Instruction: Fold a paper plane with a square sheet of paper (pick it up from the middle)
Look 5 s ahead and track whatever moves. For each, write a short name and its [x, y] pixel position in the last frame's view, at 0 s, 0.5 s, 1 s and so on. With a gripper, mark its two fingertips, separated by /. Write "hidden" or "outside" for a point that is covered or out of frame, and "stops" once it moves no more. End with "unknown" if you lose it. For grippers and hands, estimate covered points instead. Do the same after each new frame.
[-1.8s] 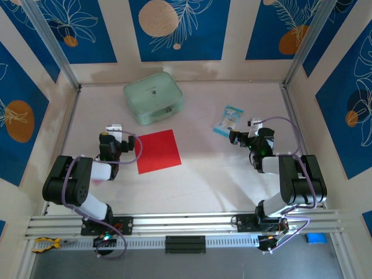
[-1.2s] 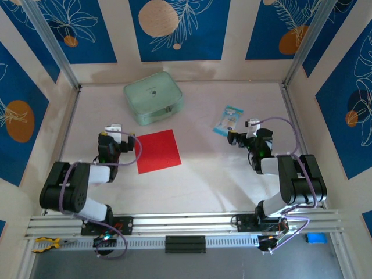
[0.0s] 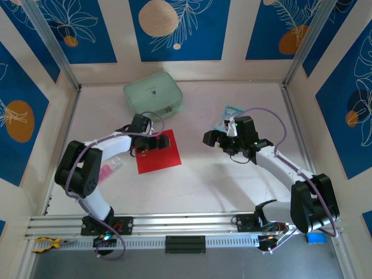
red square paper: [156, 151] [165, 158] [173, 169] stops
robot's left gripper: [150, 148]/[167, 145] [159, 155]/[176, 155] [162, 163]/[180, 168] [155, 162]/[175, 164] [159, 165]/[179, 167] [161, 165]/[181, 168] [161, 166]/[181, 169] stops
robot's right gripper: [204, 140]/[218, 146] [207, 146]/[222, 154] [215, 148]/[231, 156] [221, 146]/[237, 155] [220, 151]/[236, 160] [218, 156]/[235, 165] stops

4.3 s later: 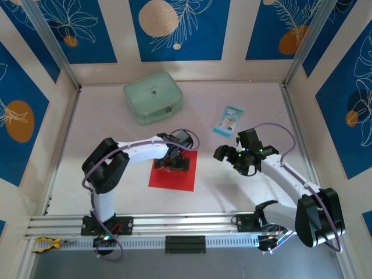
red square paper: [173, 169] [174, 169] [175, 169] [177, 168] [183, 164] [192, 161] [191, 164] [187, 166] [184, 167] stops
robot's left gripper: [163, 167]/[183, 169] [163, 167]/[183, 169] [165, 167]/[183, 169] [170, 167]/[180, 168] [178, 159]/[186, 159] [186, 162]/[193, 158] [184, 166]/[191, 162] [177, 167]/[187, 164] [172, 167]/[183, 164] stops
robot's right gripper: [217, 157]/[234, 166] [217, 157]/[234, 167] [217, 158]/[234, 167] [220, 154]/[237, 163] [223, 151]/[239, 161] [223, 149]/[236, 159] [218, 153]/[230, 163] [216, 154]/[228, 164] [210, 156]/[220, 163] [200, 163]/[206, 166] [191, 168]/[193, 169]

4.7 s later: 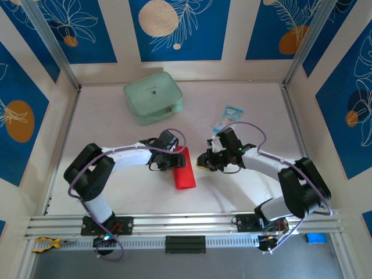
robot's right gripper: [197, 165]/[199, 166] [191, 171]/[192, 172] [192, 175]/[194, 175] [192, 174]/[194, 175] [197, 162]/[201, 164] [208, 164]/[213, 167] [207, 164]/[212, 166] [207, 166]/[211, 168] [205, 167]/[209, 169] [200, 168]/[202, 169] [189, 166]/[189, 166]

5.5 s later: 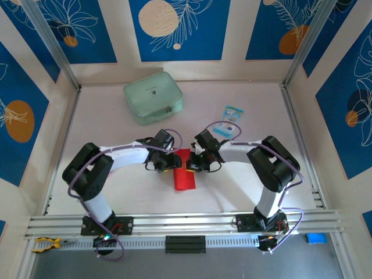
red square paper: [184, 169] [189, 169] [194, 169] stops
robot's left gripper: [170, 169]/[179, 167] [177, 159]/[184, 158] [193, 161]/[193, 161] [190, 167]/[190, 167] [186, 170]/[186, 170] [190, 172]/[190, 172] [186, 177]/[186, 177] [191, 175]/[191, 175] [187, 180]/[188, 180] [191, 177]/[191, 177] [186, 183]/[186, 183]
robot's right gripper: [188, 169]/[188, 169] [200, 169]/[200, 169] stops

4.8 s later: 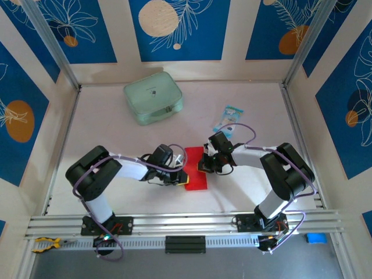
robot's left gripper: [188, 183]/[188, 183] [187, 181]/[187, 181] [187, 187]/[188, 187] [184, 188]/[185, 188] [188, 186]/[189, 186] [184, 191]/[185, 191] [183, 180]/[185, 181] [188, 162]/[190, 162] [188, 165]/[189, 165] [190, 158]/[191, 158] [187, 158]/[188, 158]

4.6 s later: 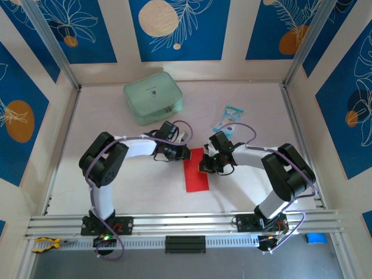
robot's left gripper: [188, 158]/[190, 158] [187, 158]/[189, 158] [187, 154]/[188, 154] [184, 152]/[186, 151] [182, 148]/[183, 148] [181, 146]/[182, 145] [188, 164]/[190, 163] [184, 168]/[186, 168] [188, 171]/[190, 171] [184, 173]/[186, 172] [179, 157]/[181, 157]

